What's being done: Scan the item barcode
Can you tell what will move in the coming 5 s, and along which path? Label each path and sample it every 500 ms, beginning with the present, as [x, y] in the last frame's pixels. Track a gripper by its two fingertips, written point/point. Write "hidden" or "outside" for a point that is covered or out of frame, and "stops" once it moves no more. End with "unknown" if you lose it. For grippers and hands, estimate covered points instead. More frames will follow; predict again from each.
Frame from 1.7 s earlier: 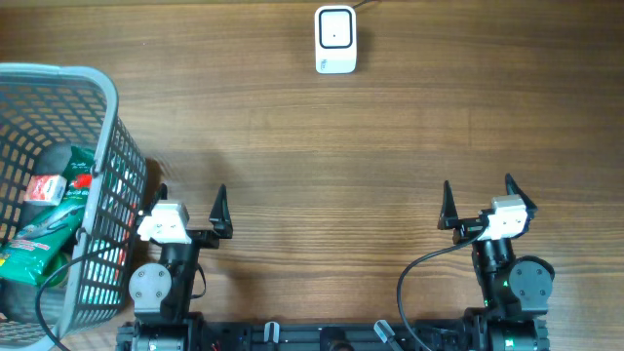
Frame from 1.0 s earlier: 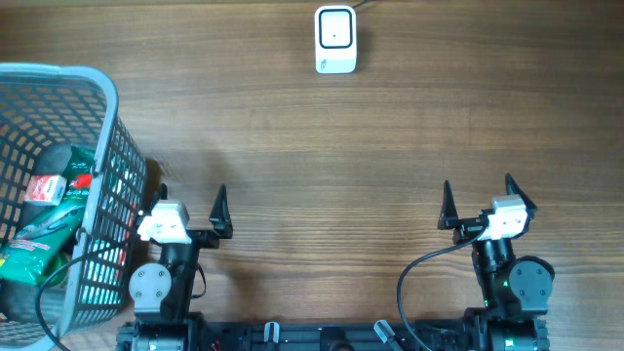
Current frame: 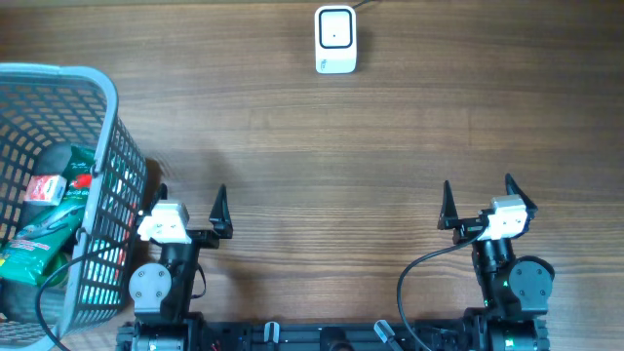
robot's left gripper: [168, 185]/[220, 187] [168, 185]/[220, 187] [168, 185]/[220, 187] [168, 185]/[220, 187] [168, 185]/[220, 187] [168, 185]/[220, 187] [168, 185]/[220, 187] [175, 160]/[232, 178] [72, 147]/[128, 109] outside [63, 249]/[47, 198]

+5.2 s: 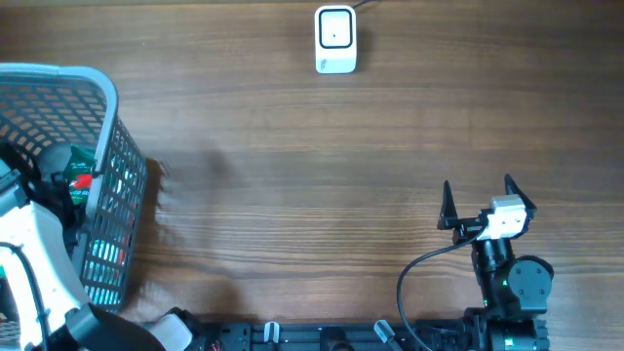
green glove package: [51, 216] [49, 212] [58, 163] [144, 143] [303, 167] [356, 182] stops
robot's left gripper: [72, 247]/[56, 198] [72, 214]/[72, 214] [4, 201]/[4, 201] [135, 162]/[135, 162] [320, 160]/[320, 160] [323, 174]/[366, 173] [184, 117]/[234, 97] outside/[6, 139] [32, 263]/[11, 207] [55, 291]/[45, 243] [64, 294]/[51, 249]

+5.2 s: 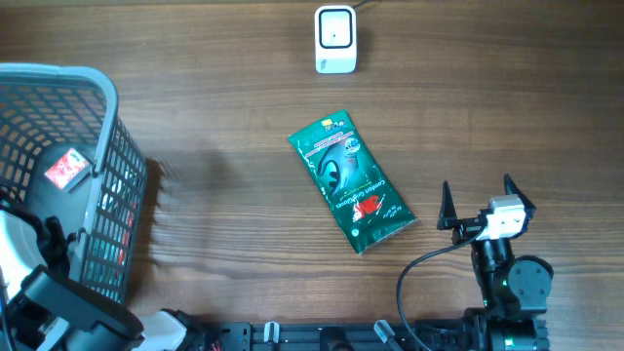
robot's left gripper: [68, 294]/[55, 249] [70, 289]/[62, 252] [50, 268]/[45, 238] [113, 142]/[127, 106] [252, 167]/[276, 147] [268, 204]/[299, 177] [100, 151]/[134, 85] [52, 225]/[28, 174] [96, 221]/[89, 176] [123, 213]/[119, 168] [126, 203]/[126, 182]

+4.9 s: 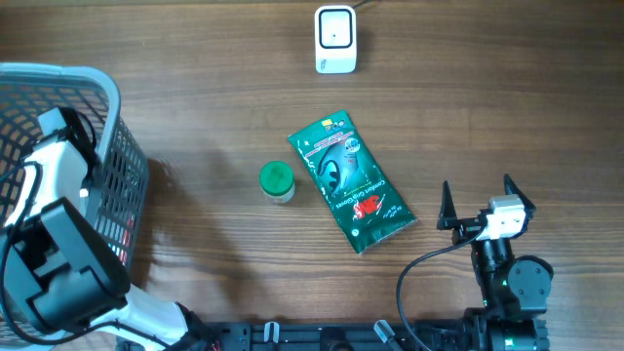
small green and white box: hidden hidden [214, 113] [259, 144] [289, 164] stops
red and white tissue pack: hidden [69, 170] hidden [69, 170] hidden hidden [69, 170] [69, 170] [69, 173] [71, 112] [210, 115]
robot's left gripper: [126, 206]/[124, 175] [120, 207]/[121, 200] [94, 147]/[96, 134] [333, 130]/[343, 124] [237, 109]/[283, 77] outside [32, 199]/[14, 145] [69, 198]/[56, 161] [69, 189]/[68, 188] outside [317, 113]/[317, 113]

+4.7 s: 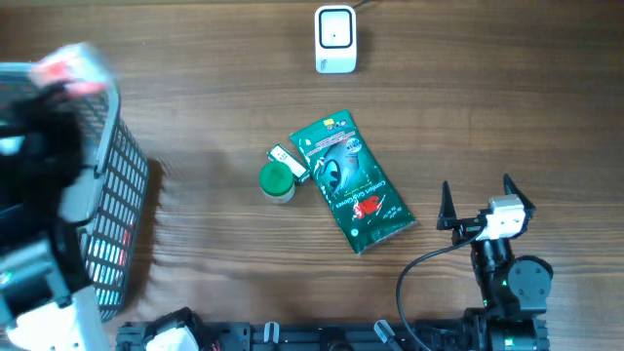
red and white tissue pack: [72, 70] [302, 145] [394, 175] stops
light teal packet: [103, 261] [103, 261] [103, 261] [103, 261] [103, 261] [78, 248] [59, 166] [195, 93] [419, 146] [446, 180] [446, 180]
red stick sachet: [127, 237] [127, 237] [127, 237] [127, 237] [127, 237] [122, 240] [114, 244] stops
robot's left gripper: [77, 85]/[77, 85] [374, 164]/[374, 164] [278, 82]/[334, 68] [2, 226]/outside [80, 262]/[91, 220] [108, 272]/[108, 272] [30, 175]/[30, 175] [259, 99]/[259, 99] [432, 147]/[432, 147] [389, 146]/[423, 155] [15, 113]/[76, 62]

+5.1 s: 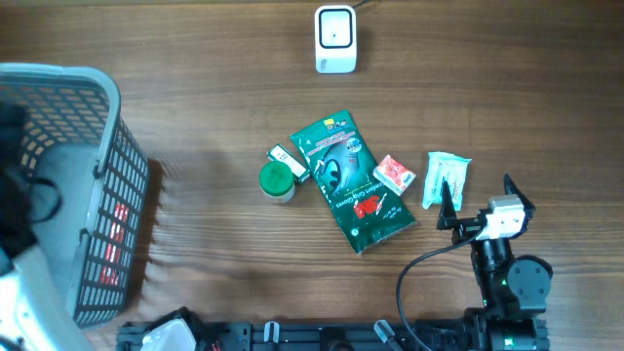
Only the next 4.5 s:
red stick sachet: [114, 244] [114, 244] [110, 239] [109, 141] [233, 176] [307, 231] [301, 235] stops
robot's left gripper: outside [106, 247]/[107, 202] [120, 235]/[120, 235] [21, 144]/[21, 144] [286, 185]/[286, 185] [276, 223]/[314, 206] outside [93, 66]/[193, 92] outside outside/[120, 346]

